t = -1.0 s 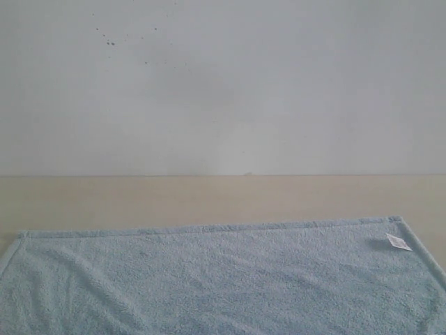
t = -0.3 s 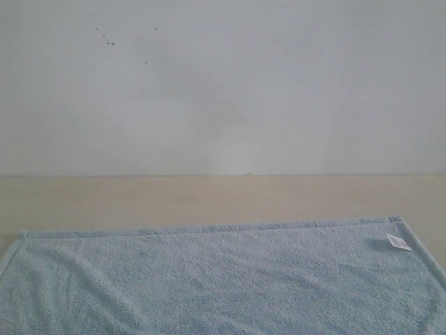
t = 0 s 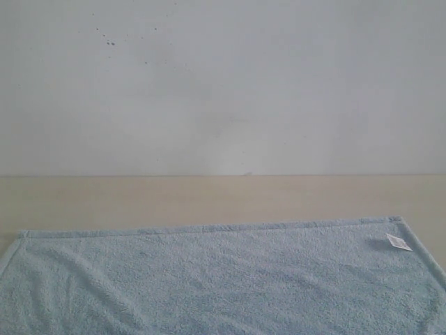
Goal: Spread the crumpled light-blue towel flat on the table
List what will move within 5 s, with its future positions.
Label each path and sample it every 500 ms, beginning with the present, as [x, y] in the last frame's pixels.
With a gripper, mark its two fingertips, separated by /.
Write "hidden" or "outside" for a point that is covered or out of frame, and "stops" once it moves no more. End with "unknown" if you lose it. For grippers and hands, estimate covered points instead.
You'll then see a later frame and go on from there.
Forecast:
robot's right gripper: outside outside [154, 22]/outside outside stops

